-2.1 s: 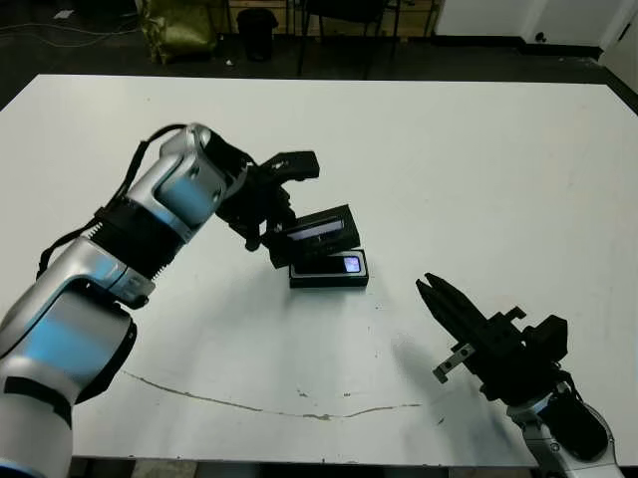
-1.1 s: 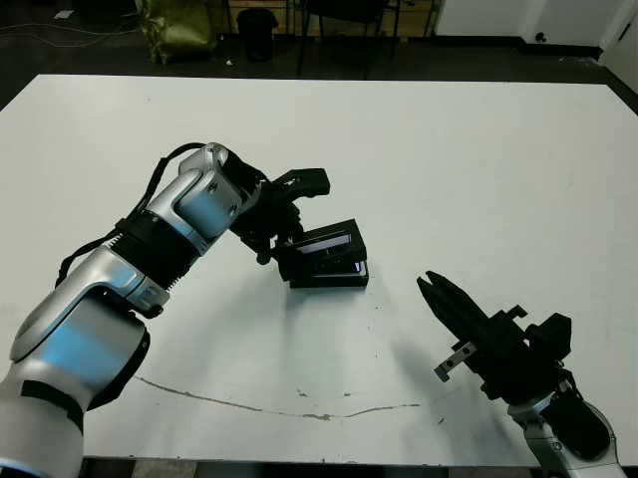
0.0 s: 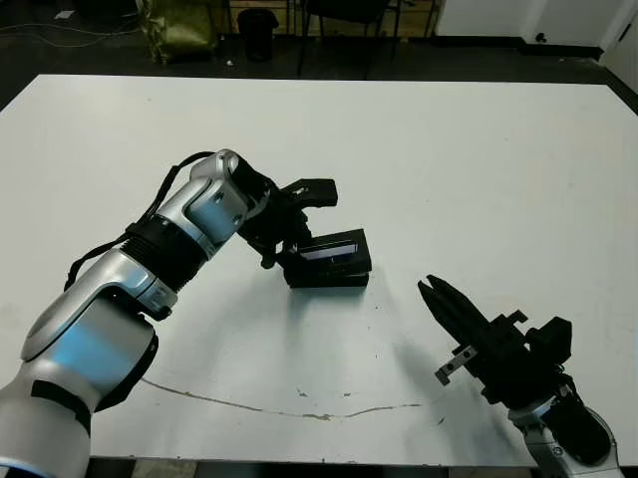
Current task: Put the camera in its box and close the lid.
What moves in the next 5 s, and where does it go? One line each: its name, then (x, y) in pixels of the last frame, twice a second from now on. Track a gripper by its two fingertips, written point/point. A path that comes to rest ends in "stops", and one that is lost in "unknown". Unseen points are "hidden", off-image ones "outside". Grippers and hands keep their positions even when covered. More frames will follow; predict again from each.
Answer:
left gripper: (313, 280)/(310, 251) (314, 284)/(311, 254) (316, 286)/(313, 256) (317, 286)/(314, 256) (320, 287)/(317, 257) (327, 298)/(328, 254) (333, 308)/(339, 251) (346, 306)/(350, 242) (362, 294)/(359, 230) (389, 281)/(378, 218) (422, 268)/(404, 206)

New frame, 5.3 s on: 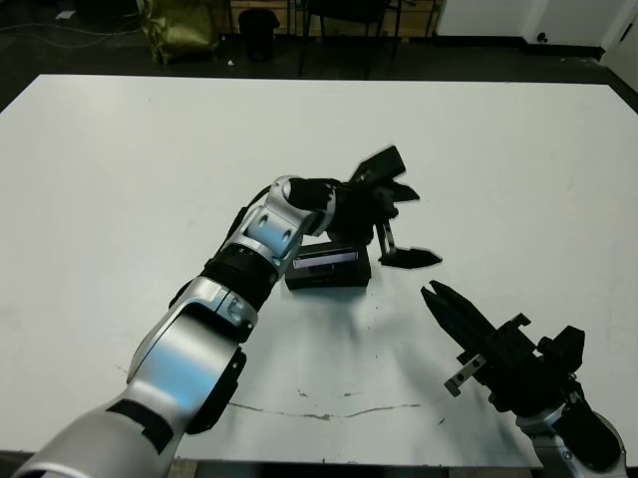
left gripper: (443, 260)/(420, 198) (375, 217)/(362, 187) (327, 185)/(321, 181) (356, 198)/(349, 193) (352, 216)/(345, 211) (345, 241)/(338, 236) (349, 244)/(342, 239) (361, 248)/(354, 243) (368, 255)/(362, 250) (372, 245)/(367, 240) (280, 223)/(274, 220)
right gripper: (421, 288)/(430, 281) (421, 287)/(430, 280) (422, 286)/(431, 279) (423, 287)/(432, 280) (424, 286)/(432, 279) (424, 286)/(433, 279) (424, 288)/(433, 281) (428, 289)/(437, 282) (432, 289)/(441, 282) stops

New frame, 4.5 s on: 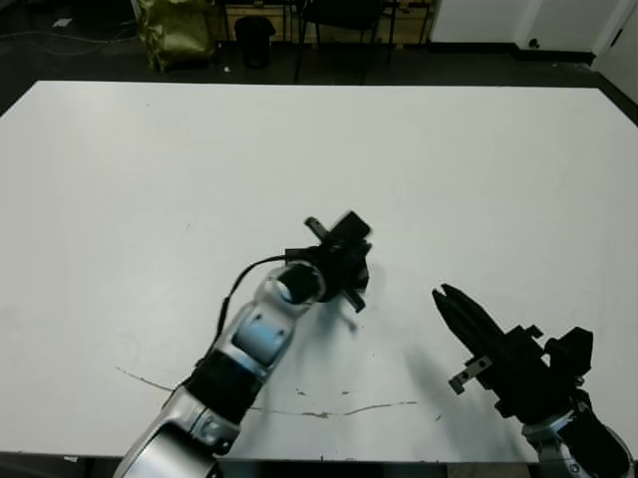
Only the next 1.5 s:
left gripper: (372, 245)/(367, 240) (280, 223)/(274, 220) (224, 221)/(218, 220) (187, 205)/(180, 204)
right gripper: (433, 290)/(442, 284) (436, 287)/(445, 281) (451, 277)/(462, 273) (482, 267)/(493, 266)

